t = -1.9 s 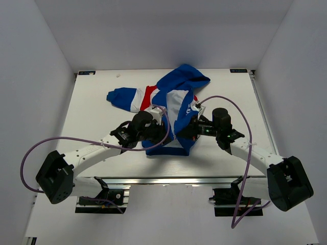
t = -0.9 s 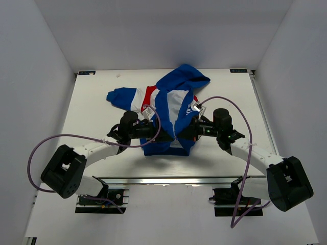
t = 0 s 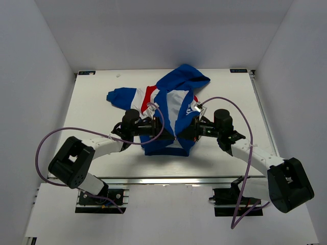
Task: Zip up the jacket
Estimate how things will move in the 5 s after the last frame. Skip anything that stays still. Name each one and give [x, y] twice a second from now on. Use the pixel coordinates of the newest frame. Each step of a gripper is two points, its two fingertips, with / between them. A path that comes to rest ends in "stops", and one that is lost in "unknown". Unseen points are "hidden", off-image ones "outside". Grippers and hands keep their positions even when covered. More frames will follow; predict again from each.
robot's left gripper: [174, 138]/[175, 138] [174, 136]/[174, 136] [172, 134]/[172, 134] [171, 134]/[171, 134] [170, 131]/[170, 131] [173, 123]/[173, 123] [172, 127]/[172, 127] [172, 128]/[172, 128] [171, 128]/[171, 128] [169, 130]/[169, 130] [167, 133]/[167, 133]
robot's right gripper: [177, 135]/[177, 135] [177, 134]/[177, 134] [175, 129]/[175, 129] [174, 129]/[175, 129] [176, 136]/[184, 131] [172, 143]/[185, 132] [173, 138]/[183, 129] [172, 134]/[176, 131] [174, 132]/[174, 132] [172, 136]/[172, 136] [173, 135]/[173, 135]

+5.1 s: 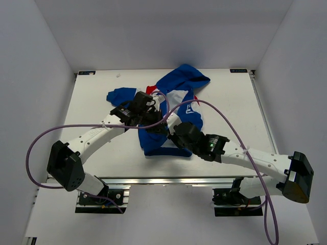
robot's left gripper: [167, 134]/[167, 134] [167, 136]/[167, 136] [167, 136]/[167, 136] [168, 137]/[168, 137] [168, 136]/[168, 136] [167, 135]/[167, 135] [154, 131]/[169, 136] [155, 123]/[166, 135] [166, 117]/[174, 134] [168, 114]/[175, 131] [172, 121]/[174, 125]
robot's right gripper: [173, 134]/[173, 134] [172, 136]/[172, 136] [170, 137]/[170, 136] [170, 136]/[170, 136] [172, 131]/[172, 131] [173, 129]/[173, 129] [177, 133]/[177, 133] [179, 130]/[179, 130] [175, 124]/[175, 124] [174, 122]/[174, 122] [175, 122]/[175, 122]

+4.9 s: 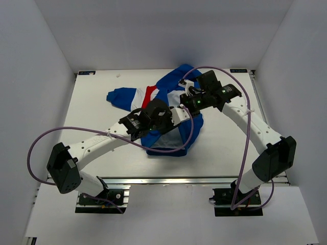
robot's left gripper: [171, 120]/[174, 126] [173, 123]/[173, 123] [171, 123]/[171, 123] [169, 121]/[174, 132] [169, 111]/[178, 127] [175, 114]/[177, 119] [177, 119]/[177, 119] [174, 121]/[174, 121] [169, 139]/[169, 139] [168, 153]/[168, 153] [153, 146]/[167, 154]
robot's right gripper: [175, 122]/[175, 122] [175, 117]/[175, 117] [175, 117]/[175, 117] [180, 113]/[180, 113] [179, 114]/[179, 114] [179, 114]/[179, 114] [179, 114]/[179, 114] [180, 110]/[180, 110] [187, 88]/[187, 88] [184, 88]/[184, 88] [190, 76]/[204, 75]

